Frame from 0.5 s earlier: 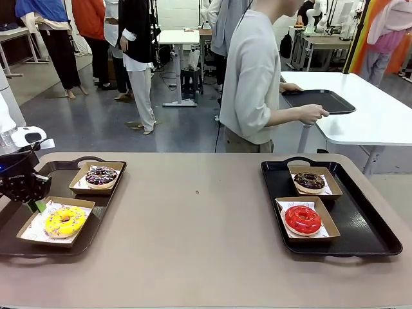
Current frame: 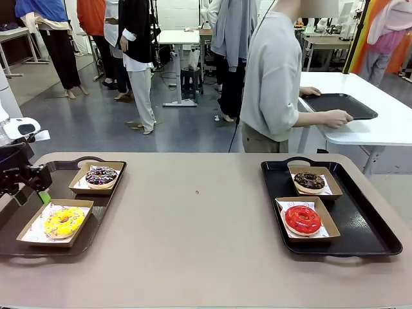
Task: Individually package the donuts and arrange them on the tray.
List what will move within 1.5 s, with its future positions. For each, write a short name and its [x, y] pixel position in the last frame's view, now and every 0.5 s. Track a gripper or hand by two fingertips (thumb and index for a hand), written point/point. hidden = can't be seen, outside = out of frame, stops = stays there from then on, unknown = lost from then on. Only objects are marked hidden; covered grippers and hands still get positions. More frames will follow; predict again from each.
empty black tray: [339, 106] [350, 115] stops
hand on the left: [315, 95]/[321, 94] [329, 103]/[334, 102] stops
hand on the right: [350, 116]/[352, 120] [360, 123]/[362, 127] stops
robot's left gripper: [48, 200]/[23, 202] [35, 190]/[12, 199] outside outside

